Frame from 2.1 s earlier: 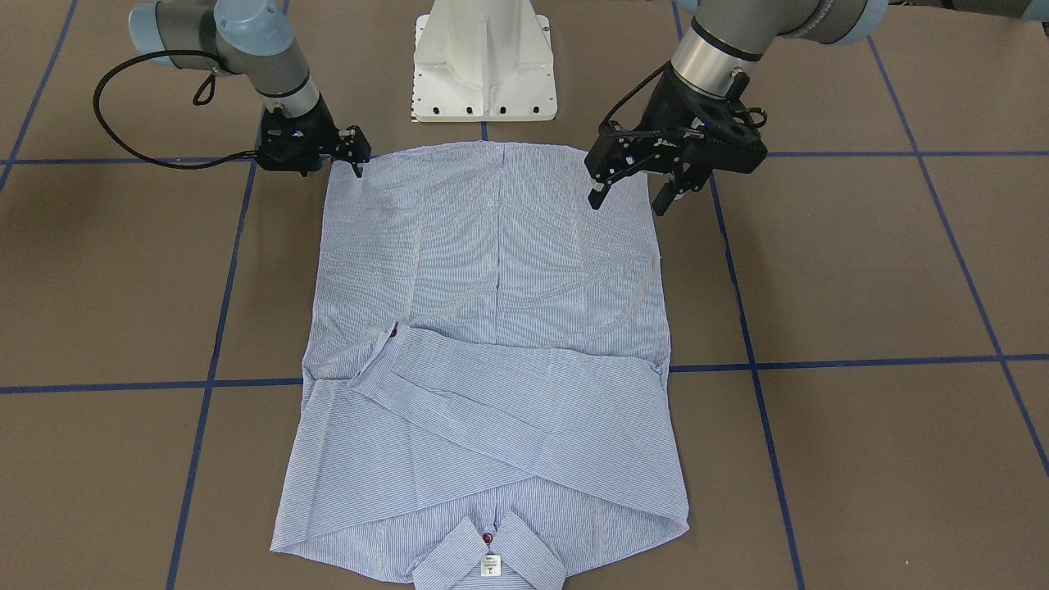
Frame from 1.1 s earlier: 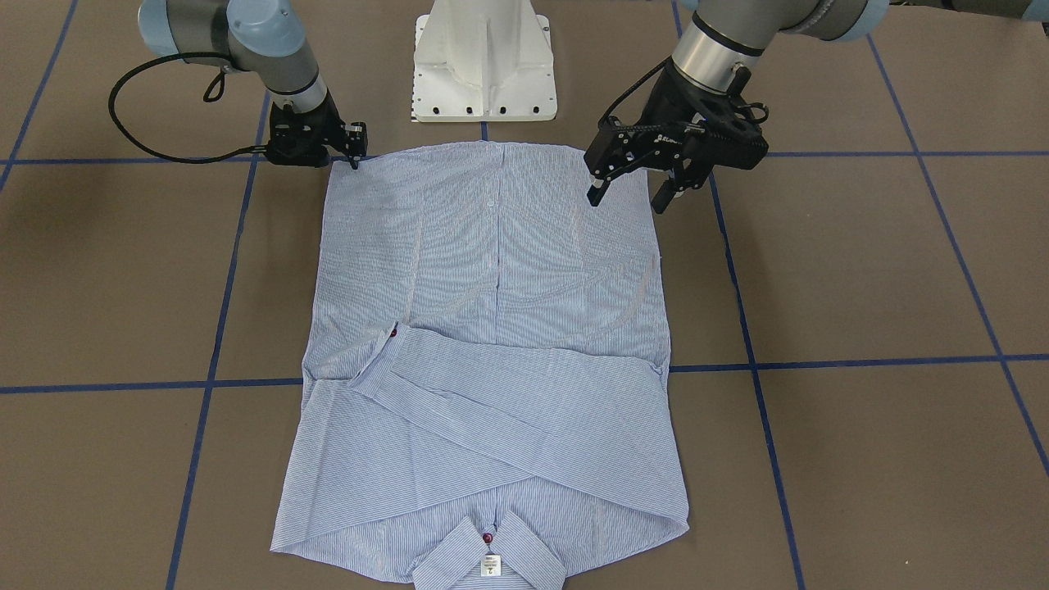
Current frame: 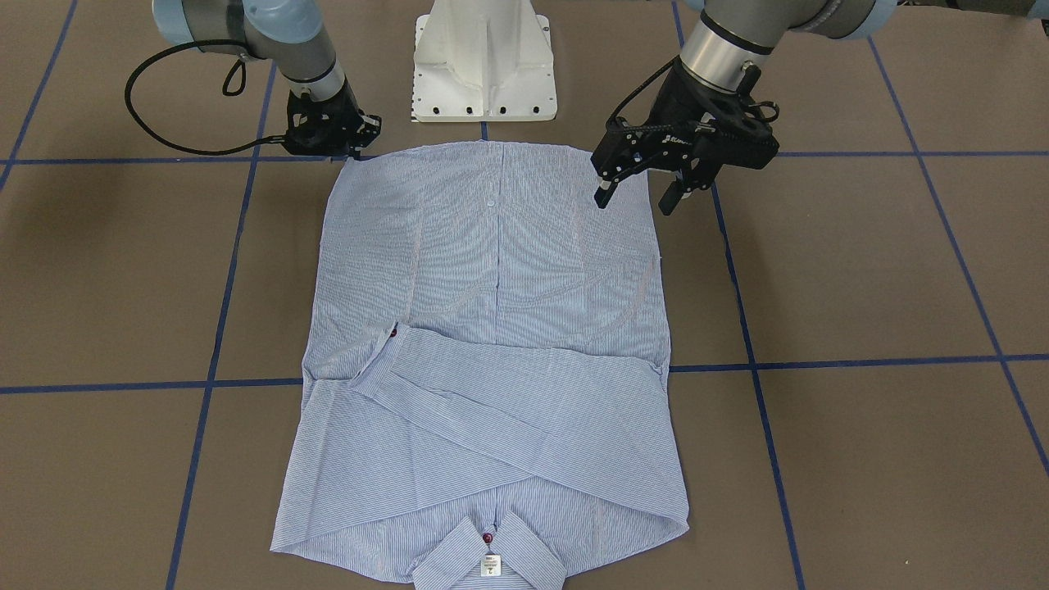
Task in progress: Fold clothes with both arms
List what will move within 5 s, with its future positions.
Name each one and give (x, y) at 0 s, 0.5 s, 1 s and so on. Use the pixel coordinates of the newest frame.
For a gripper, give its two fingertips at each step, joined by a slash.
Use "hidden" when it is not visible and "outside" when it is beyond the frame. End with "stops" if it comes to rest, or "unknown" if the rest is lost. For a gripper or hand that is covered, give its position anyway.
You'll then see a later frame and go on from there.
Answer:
light blue striped shirt: (487, 370) (487, 370) (487, 370) (487, 370) (487, 370) (487, 370) (487, 370) (487, 369) (489, 362) (492, 353) (493, 332)
robot's left gripper: (660, 213)/(601, 205) (663, 215)/(604, 209) (679, 211)/(626, 216) (647, 178)/(602, 190) (660, 173)/(621, 188) (661, 170)/(627, 183) (651, 164)/(624, 174) (647, 166)/(627, 173) (637, 161)/(637, 161) (632, 133)/(631, 133) (619, 101)/(618, 102)
robot's right gripper: (356, 157)/(356, 157) (356, 158)/(356, 158) (356, 156)/(356, 156) (353, 157)/(353, 157) (353, 157)/(353, 157) (352, 157)/(352, 157) (350, 158)/(350, 158) (345, 162)/(345, 162) (342, 163)/(342, 163) (335, 156)/(335, 156) (322, 122)/(322, 122)

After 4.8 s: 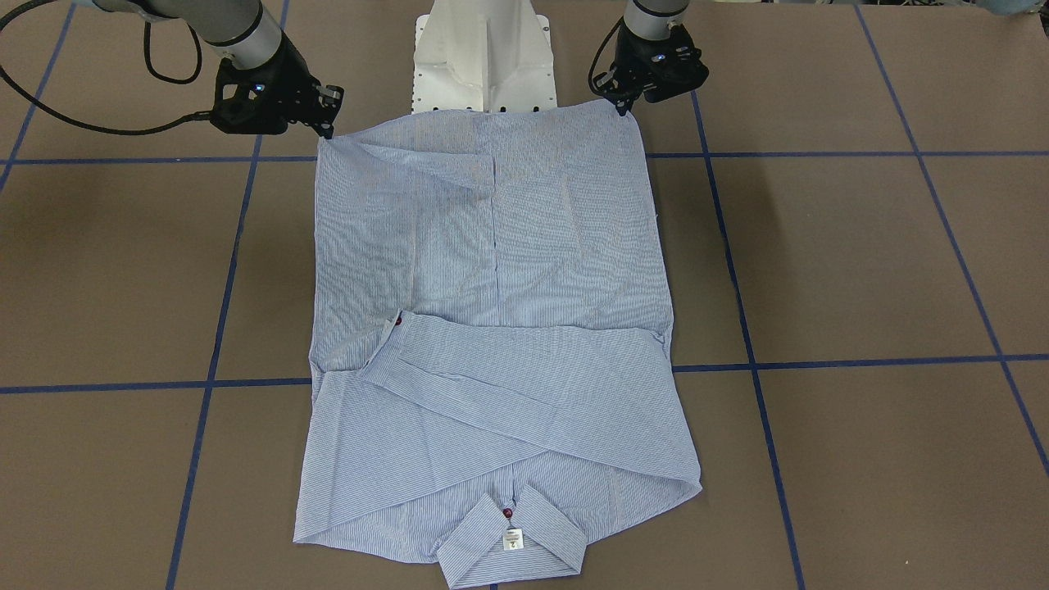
light blue striped shirt: (493, 346) (493, 310) (493, 274) (496, 268) (501, 296) (505, 324) (502, 332) (501, 337) stops
robot's left gripper: (621, 113)/(621, 113) (614, 89)/(614, 89) (607, 45)/(607, 46) (610, 60)/(610, 60) (625, 142)/(624, 142) (656, 223)/(655, 223) (686, 263)/(685, 264) (697, 281)/(696, 281) (689, 334)/(688, 335) (698, 351)/(697, 351) (706, 358)/(704, 358)
robot's right gripper: (329, 134)/(329, 134) (311, 101)/(311, 101) (313, 50)/(313, 50) (326, 81)/(326, 81) (344, 179)/(344, 179) (324, 276)/(324, 276) (311, 328)/(311, 328) (312, 362)/(312, 362) (312, 381)/(312, 381) (312, 392)/(312, 392) (314, 397)/(314, 397)

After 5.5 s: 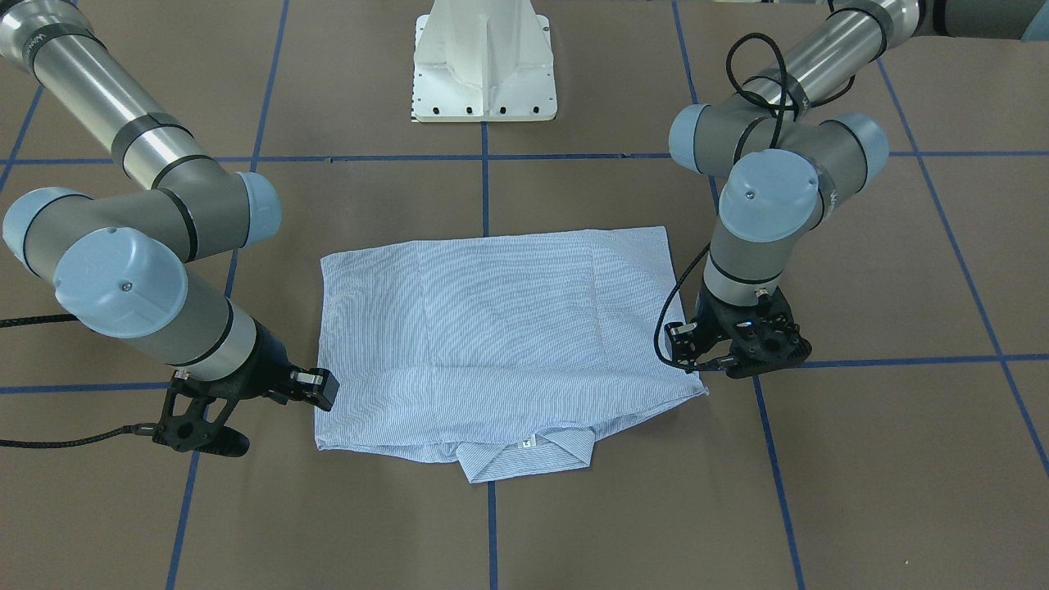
light blue striped shirt: (503, 346) (503, 346) (503, 346) (503, 346) (503, 346) (503, 346) (464, 317) (414, 281) (390, 259) (372, 241) (370, 239)
robot's left gripper: (730, 359)/(690, 368) (751, 337)/(687, 351) (751, 320)/(685, 334) (752, 314)/(686, 329) (753, 314)/(687, 328) (755, 314)/(689, 328) (756, 302)/(689, 317) (754, 286)/(685, 300) (737, 273)/(669, 285) (653, 224)/(592, 233) (574, 176)/(525, 185)
robot's right gripper: (328, 404)/(292, 399) (347, 366)/(287, 362) (339, 301)/(283, 301) (351, 275)/(299, 276) (351, 271)/(319, 272) (338, 270)/(337, 270) (315, 236)/(314, 236) (276, 157)/(276, 158) (247, 95)/(246, 95) (285, 118)/(248, 126) (297, 143)/(243, 160)

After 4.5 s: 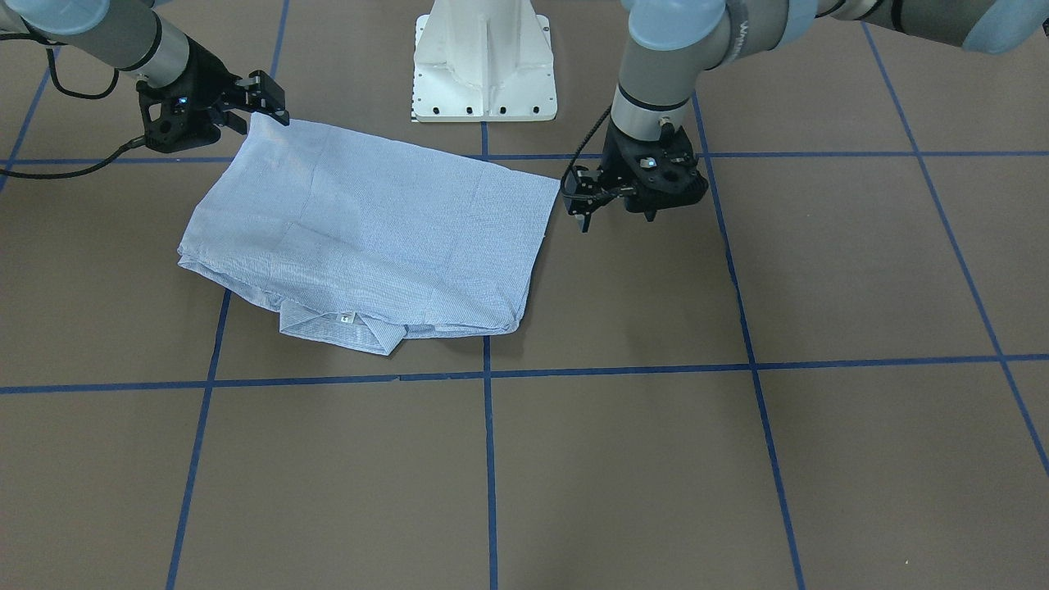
light blue striped shirt: (370, 239) (370, 239) (370, 239) (370, 239) (370, 239) (370, 239) (370, 239) (371, 239) (398, 254) (438, 282) (463, 320)
robot's left gripper: (647, 220)/(587, 229) (571, 173)/(522, 182) (561, 167)/(518, 180) (565, 179)/(527, 192) (566, 183)/(532, 196) (565, 185)/(535, 196) (557, 188)/(542, 194) (549, 185)/(549, 185) (577, 222)/(577, 222) (620, 317)/(619, 317) (614, 421)/(613, 421)
robot's right gripper: (287, 121)/(248, 130) (298, 144)/(243, 162) (301, 153)/(245, 171) (304, 157)/(248, 175) (304, 158)/(248, 176) (303, 159)/(247, 177) (299, 163)/(242, 179) (292, 167)/(235, 183) (284, 171)/(226, 186) (275, 171)/(217, 187) (267, 175)/(209, 190)

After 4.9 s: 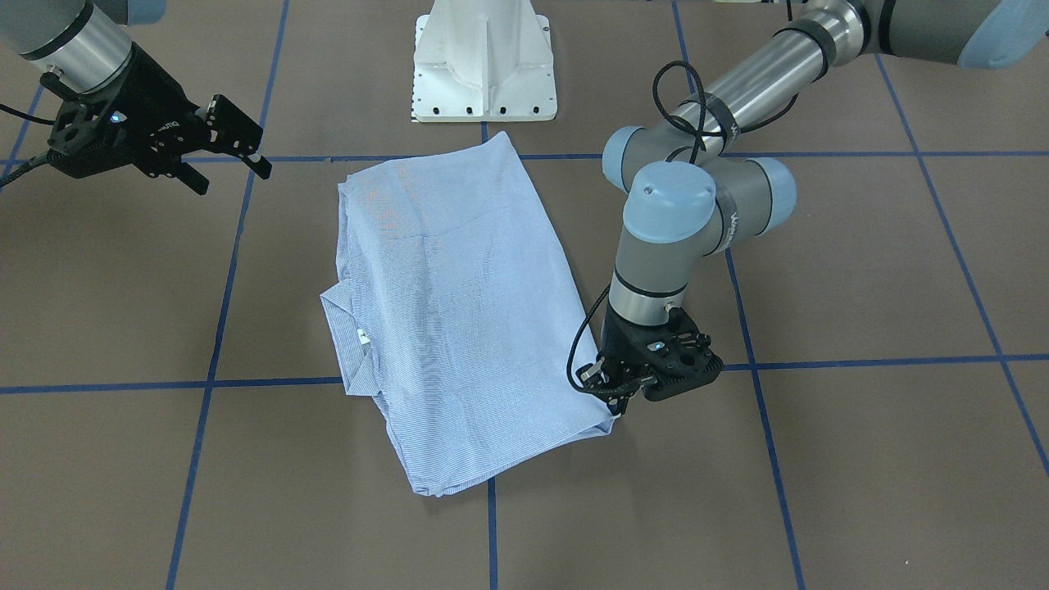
light blue striped shirt: (462, 318) (470, 336) (478, 354) (482, 362) stops
robot's left gripper: (615, 411)/(615, 411) (606, 483)/(606, 483) (600, 500)/(599, 500) (633, 478)/(587, 487) (661, 414)/(602, 419) (664, 348)/(604, 347) (648, 273)/(596, 271) (625, 221)/(586, 221) (588, 179)/(551, 185) (570, 172)/(533, 182) (575, 179)/(540, 190)
robot's right gripper: (268, 175)/(210, 190) (265, 178)/(207, 192) (264, 185)/(205, 199) (283, 224)/(222, 236) (303, 252)/(241, 262) (345, 269)/(284, 277) (385, 236)/(328, 242) (391, 214)/(335, 221) stops

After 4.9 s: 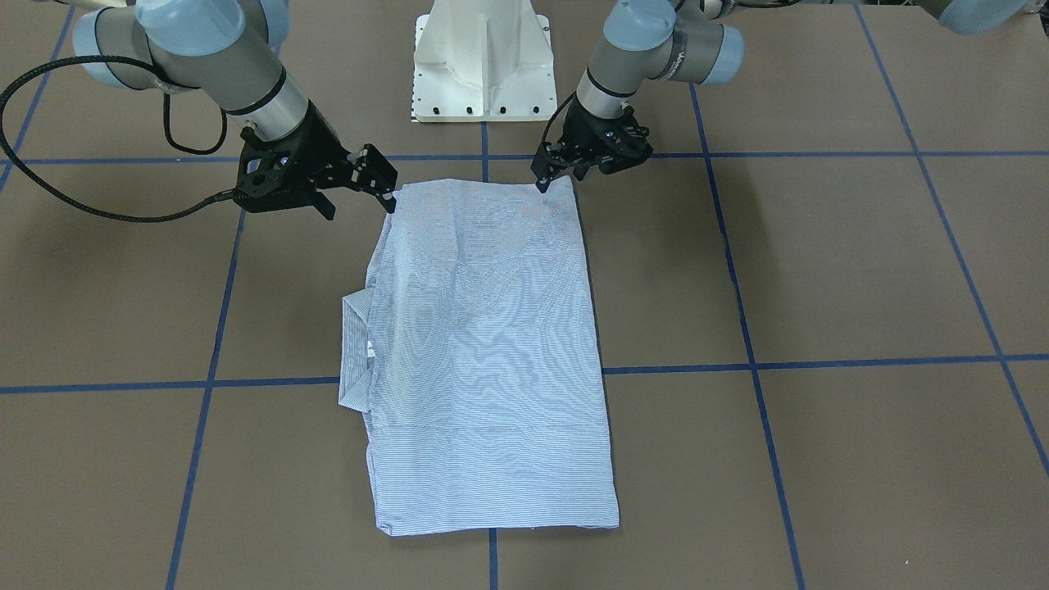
robot's left gripper: (575, 179)/(539, 190) (573, 184)/(547, 193) (567, 188)/(553, 193) (557, 186)/(557, 187) stops
robot's right gripper: (392, 209)/(336, 216) (392, 209)/(336, 217) (391, 210)/(335, 217) (390, 209)/(335, 215) (418, 199)/(368, 195) (426, 189)/(378, 177) (434, 194)/(387, 181) (434, 199)/(387, 185) (436, 199)/(388, 186) (435, 201)/(388, 187) (432, 200)/(397, 190)

